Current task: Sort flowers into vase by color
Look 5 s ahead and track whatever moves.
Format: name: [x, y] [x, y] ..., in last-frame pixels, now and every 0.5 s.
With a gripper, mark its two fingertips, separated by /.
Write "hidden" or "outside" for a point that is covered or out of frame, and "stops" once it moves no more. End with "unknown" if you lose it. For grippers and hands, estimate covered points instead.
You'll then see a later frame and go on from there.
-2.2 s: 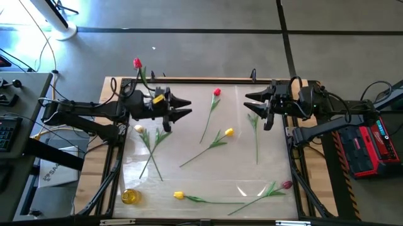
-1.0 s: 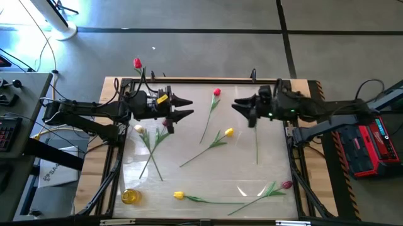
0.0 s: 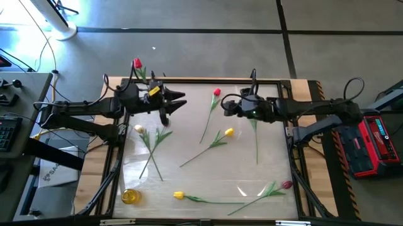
red tulip: [212, 110] [212, 110] [212, 110] [212, 110] [212, 110] [212, 109] [208, 95] [200, 71] [192, 77] [187, 86] [186, 88]
robot's left gripper: [185, 95]/[187, 101] [184, 102]/[186, 108] [183, 106]/[185, 111] [179, 105]/[181, 110] [178, 106]/[180, 111] [178, 106]/[180, 111] [178, 105]/[180, 111] [180, 93]/[182, 99] [180, 86]/[181, 94] [182, 87]/[181, 96] [190, 90]/[188, 100]
robot's right gripper: [222, 104]/[226, 104] [223, 111]/[228, 112] [215, 113]/[220, 114] [209, 112]/[214, 112] [206, 114]/[211, 114] [210, 115]/[210, 115] [208, 100]/[208, 100] [200, 77]/[200, 77] [193, 90]/[193, 90] [189, 96]/[189, 96] [189, 97]/[189, 97]

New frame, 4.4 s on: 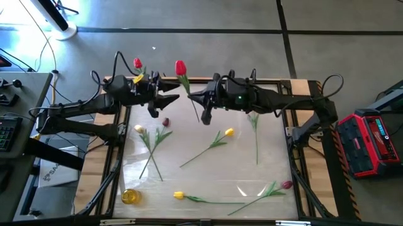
red tulip: [187, 85] [186, 87] [185, 89] [184, 89] [183, 87] [182, 85] [181, 85] [182, 87] [180, 87] [168, 76] [153, 68]
robot's left gripper: [180, 85]/[180, 95] [187, 89]/[185, 98] [194, 92]/[193, 99] [191, 94]/[191, 94] [188, 91]/[188, 91] [188, 91]/[188, 91] [188, 91]/[188, 91] [188, 92]/[188, 92] [188, 94]/[188, 95] [176, 90]/[176, 90] [150, 66]/[150, 66]
robot's right gripper: [189, 95]/[189, 95] [189, 96]/[189, 96] [189, 100]/[189, 100] [189, 99]/[189, 99] [211, 97]/[213, 92] [238, 97]/[238, 97] [252, 99]/[252, 99] stops

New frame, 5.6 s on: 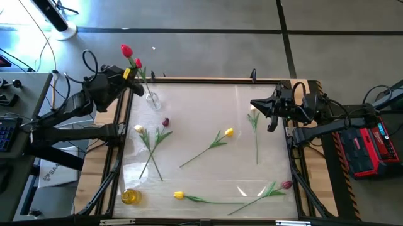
red tulip: [135, 67] [140, 68] [140, 68] [140, 67] [145, 73] [149, 81] [152, 78] stops
robot's left gripper: [137, 67]/[137, 67] [143, 69]/[143, 69] [144, 69]/[144, 69] [142, 67]/[142, 68] [147, 75]/[147, 75] [147, 81]/[151, 83] [147, 84]/[153, 87] [141, 76]/[147, 80] [148, 72]/[154, 78] [183, 82]/[186, 89] [212, 97]/[212, 106]

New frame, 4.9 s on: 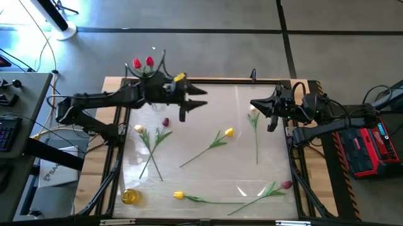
robot's left gripper: [207, 94]/[207, 103] [218, 100]/[218, 109] stops
robot's right gripper: [251, 102]/[251, 102] [251, 102]/[251, 102] [251, 102]/[251, 102] [251, 102]/[251, 102] [247, 103]/[247, 103] [242, 111]/[242, 111] [244, 132]/[244, 132] [243, 153]/[243, 153] [245, 180]/[245, 180] [271, 199]/[271, 199] [276, 201]/[278, 201]

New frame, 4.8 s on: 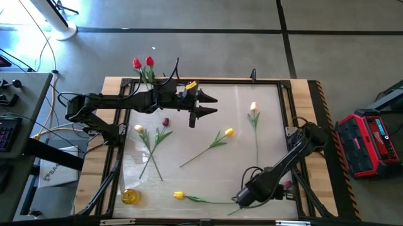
purple tulip: [266, 195] [266, 195] [266, 195] [266, 195] [266, 195] [266, 195] [266, 195] [266, 195] [265, 191] [264, 186] [262, 180]
robot's right gripper: [279, 196]/[281, 196] [273, 206]/[274, 206] [256, 212]/[258, 211] [270, 189]/[273, 184] [284, 193]/[284, 186] [282, 194]/[281, 191] [287, 190]/[286, 188] [282, 190]/[281, 188] [281, 193]/[280, 191] [281, 183]/[281, 183] [282, 175]/[282, 175]

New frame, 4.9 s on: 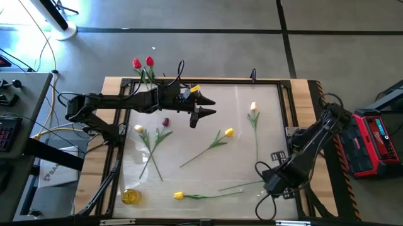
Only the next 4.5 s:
purple tulip: [263, 181] [259, 173] [256, 162] [248, 144] [235, 128] [227, 126] [227, 126] [223, 124] [218, 122] [219, 121]
robot's left gripper: [215, 104]/[216, 112] [215, 105]/[215, 112] [214, 110]/[214, 117] [215, 117]/[214, 126] [215, 117]/[214, 126] [216, 118]/[215, 127] [216, 120]/[215, 129] [217, 120]/[215, 129] [217, 120]/[216, 129] [218, 117]/[217, 125]
robot's right gripper: [281, 177]/[281, 177] [278, 177]/[278, 177] [275, 176]/[275, 176] [248, 146]/[248, 146] [233, 130]/[233, 130] [227, 129]/[227, 129] [227, 128]/[227, 128] [226, 128]/[226, 128] [217, 123]/[217, 123] [219, 122]/[219, 122]

